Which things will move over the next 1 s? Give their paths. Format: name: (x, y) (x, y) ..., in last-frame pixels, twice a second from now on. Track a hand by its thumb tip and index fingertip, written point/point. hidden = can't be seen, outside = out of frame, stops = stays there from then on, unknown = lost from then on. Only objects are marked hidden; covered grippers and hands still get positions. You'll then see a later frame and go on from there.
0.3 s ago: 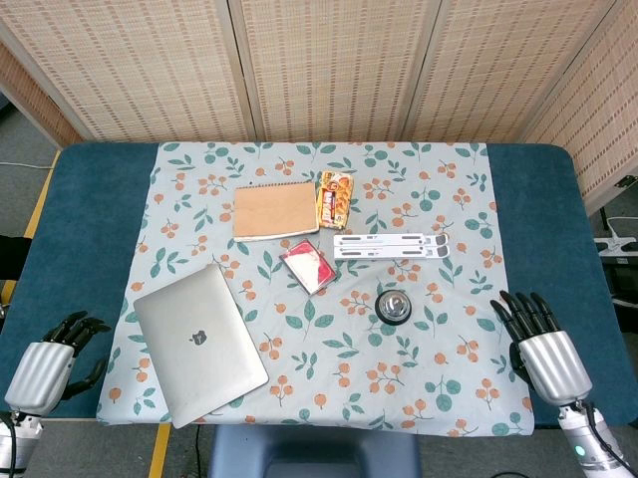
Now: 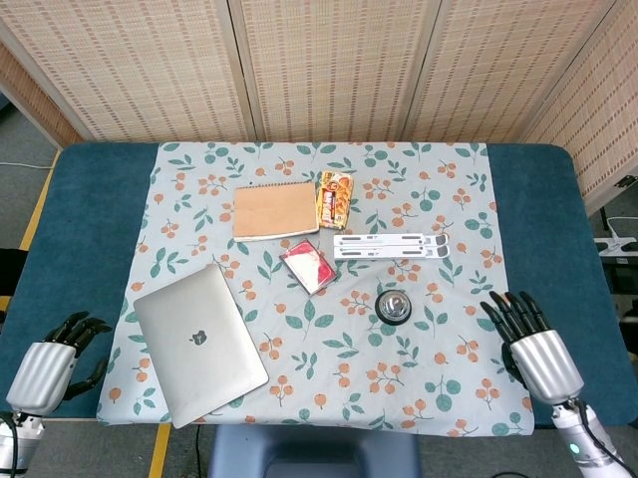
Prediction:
right hand: (505, 345)/(481, 304) (422, 331)/(394, 301) (408, 325)/(381, 298)

